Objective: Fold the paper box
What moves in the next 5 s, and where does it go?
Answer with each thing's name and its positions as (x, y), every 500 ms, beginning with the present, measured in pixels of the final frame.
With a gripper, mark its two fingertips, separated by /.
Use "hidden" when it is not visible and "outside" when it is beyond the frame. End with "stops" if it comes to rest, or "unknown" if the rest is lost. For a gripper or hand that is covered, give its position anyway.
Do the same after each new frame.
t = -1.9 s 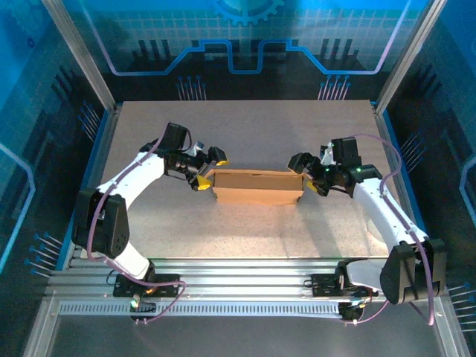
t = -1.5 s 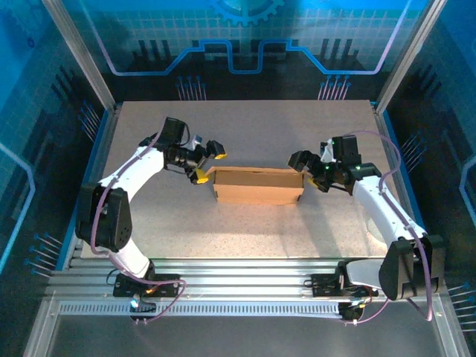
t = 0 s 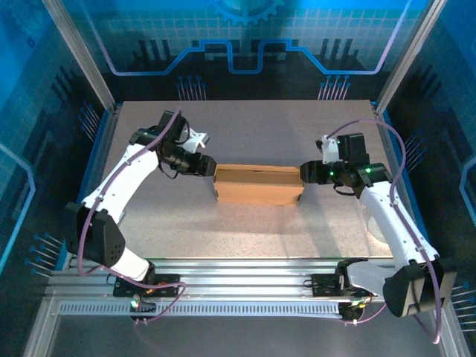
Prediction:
robot's left gripper: (204, 172)/(215, 173) (209, 170)/(214, 171) (213, 171)/(215, 171) (212, 171)/(214, 171) (211, 173)/(212, 173) (210, 174)/(212, 175) (210, 175)/(211, 175) (209, 175)/(210, 175) (209, 178)/(210, 178) stops
robot's right gripper: (302, 171)/(314, 171) (302, 173)/(309, 172) (302, 173)/(305, 172) (303, 172)/(304, 172) (301, 171)/(301, 171) (300, 171)/(300, 171) (299, 171)/(299, 171) (300, 173)/(300, 173) (299, 176)/(300, 176) (297, 183)/(304, 183) (293, 168)/(297, 168)

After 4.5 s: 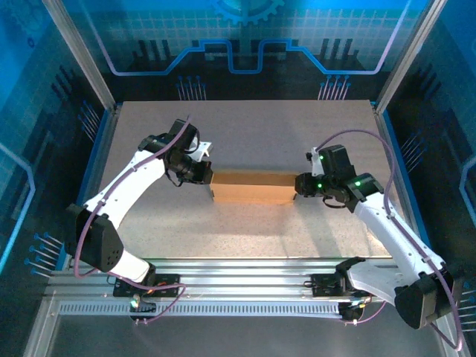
robot's left gripper: (209, 181)/(211, 181) (210, 181)/(211, 181) (207, 181)/(212, 182) (205, 172)/(212, 171) (213, 168)/(219, 168) (213, 178)/(219, 177) (212, 177)/(217, 177) (212, 175)/(217, 175) (203, 169)/(222, 166) (195, 181)/(211, 190) (197, 194)/(211, 203)
robot's right gripper: (297, 184)/(304, 184) (293, 168)/(297, 168) (291, 171)/(294, 171) (290, 175)/(293, 175) (290, 177)/(293, 177) (290, 180)/(293, 180) (290, 179)/(293, 179) (287, 178)/(293, 177) (276, 176)/(298, 167) (256, 185)/(272, 163) (251, 187)/(262, 164)

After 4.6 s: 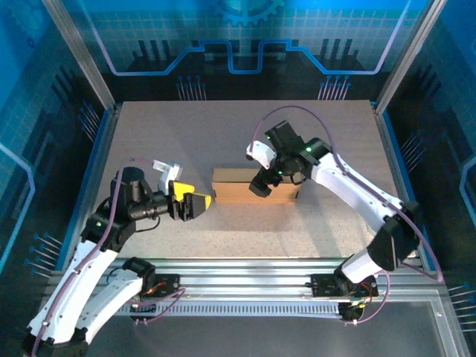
brown cardboard box: (256, 185) (256, 185) (256, 186) (254, 188) (253, 190) (252, 190) (253, 192) (250, 190) (245, 185) stops
robot's right gripper: (254, 187)/(269, 164) (249, 188)/(260, 165) (247, 189)/(255, 172) (246, 188)/(252, 176) (244, 192)/(251, 178) (245, 193)/(252, 180) (243, 190)/(251, 181) (245, 184)/(255, 182) (247, 175)/(256, 178) (249, 171)/(257, 177) (250, 170)/(261, 178)

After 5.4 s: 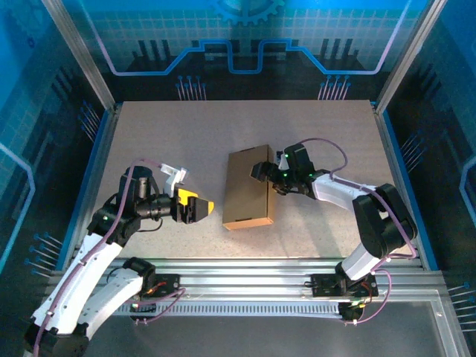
robot's left gripper: (198, 197)/(213, 205) (198, 197)/(213, 205) (197, 196)/(213, 203) (189, 190)/(209, 191) (179, 179)/(201, 177) (172, 179)/(196, 176) (163, 177)/(188, 173) (149, 168)/(174, 164) (153, 165)/(178, 164) (158, 165)/(182, 165) (159, 163)/(183, 164)
robot's right gripper: (252, 174)/(266, 184) (257, 177)/(274, 186) (259, 181)/(278, 189) (268, 176)/(290, 175) (302, 177)/(328, 177) (309, 176)/(335, 175) (312, 170)/(338, 169) (314, 168)/(340, 168) (311, 167)/(336, 166) (307, 167)/(332, 164) (303, 171)/(327, 166)

